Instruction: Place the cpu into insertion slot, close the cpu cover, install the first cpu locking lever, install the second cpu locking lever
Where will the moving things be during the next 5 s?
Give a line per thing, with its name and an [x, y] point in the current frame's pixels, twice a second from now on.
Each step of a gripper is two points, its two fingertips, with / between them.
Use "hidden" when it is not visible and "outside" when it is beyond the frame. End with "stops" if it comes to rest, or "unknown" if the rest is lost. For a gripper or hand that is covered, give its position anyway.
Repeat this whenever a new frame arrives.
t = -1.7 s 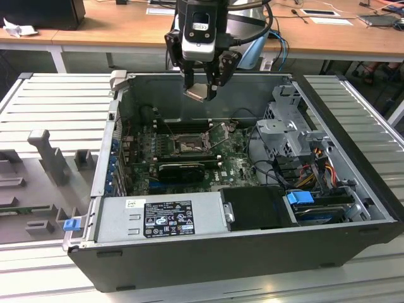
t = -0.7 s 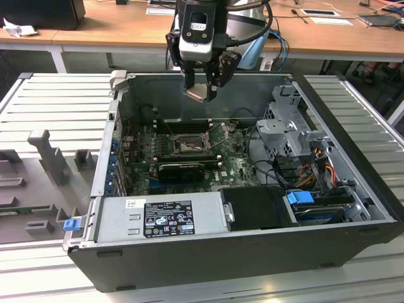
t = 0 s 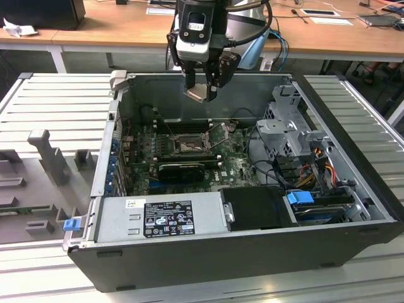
gripper: [210, 100]/[192, 90] [210, 100]/[192, 90] [210, 101]/[193, 91] [210, 102]/[194, 91] [209, 103]/[195, 91] [209, 104]/[195, 92] [209, 106]/[195, 94] [209, 107]/[196, 95] stops

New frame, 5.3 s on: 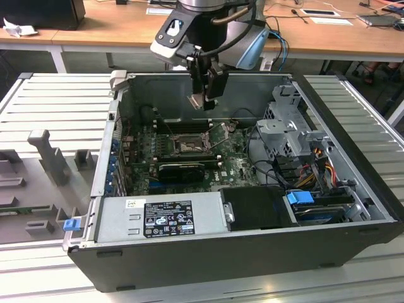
silver square CPU: [203, 100] [203, 101] [203, 103] [203, 105] [203, 106] [204, 108] [204, 110] [204, 111] [203, 115] [202, 118] [201, 120]
gripper: [208, 110]/[199, 97] [207, 111]/[200, 97] [207, 112]/[201, 98] [206, 114]/[202, 100] [205, 115]/[202, 101] [205, 116]/[202, 102] [205, 117]/[203, 103] [204, 120]/[203, 106] [205, 124]/[202, 110] [203, 129]/[200, 115] [203, 130]/[200, 116]

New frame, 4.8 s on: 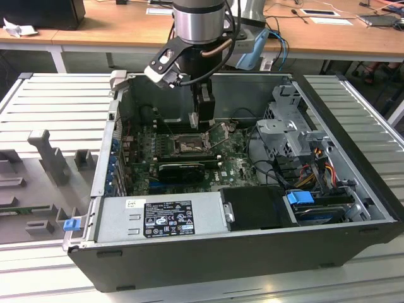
silver square CPU: [201, 120] [201, 121] [201, 122] [201, 123] [200, 126] [199, 128] [199, 130] [199, 131] [198, 133] [198, 135] [197, 136]
gripper: [203, 129]/[200, 115] [203, 130]/[200, 116] [203, 131]/[200, 117] [203, 133]/[200, 119] [201, 137]/[199, 123] [201, 138]/[198, 123] [201, 138]/[198, 124] [200, 141]/[198, 127] [200, 143]/[197, 129] stops

